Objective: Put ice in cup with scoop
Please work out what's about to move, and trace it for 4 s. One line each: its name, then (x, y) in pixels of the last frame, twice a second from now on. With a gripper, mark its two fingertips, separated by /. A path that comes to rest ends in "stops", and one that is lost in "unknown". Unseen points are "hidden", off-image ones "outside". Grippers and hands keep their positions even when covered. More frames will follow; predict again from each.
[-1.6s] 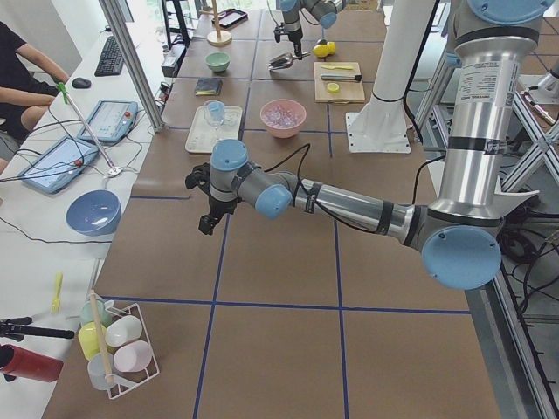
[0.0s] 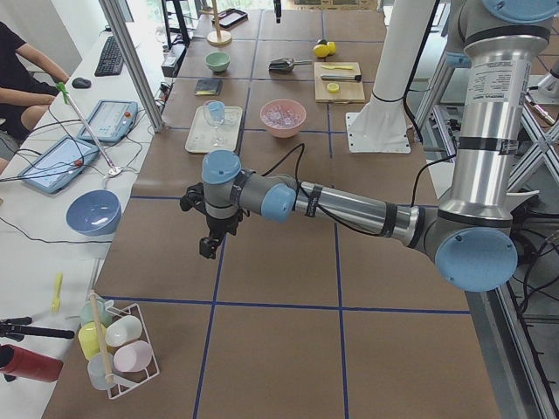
robot's left gripper: (213, 257)/(232, 236) (220, 297)/(238, 270) (237, 311)/(250, 281) (235, 301)/(241, 269) (237, 296)/(242, 264) stops
robot's right gripper: (279, 23)/(277, 14) (278, 10)/(275, 2) (277, 5)/outside (279, 5)/outside stops

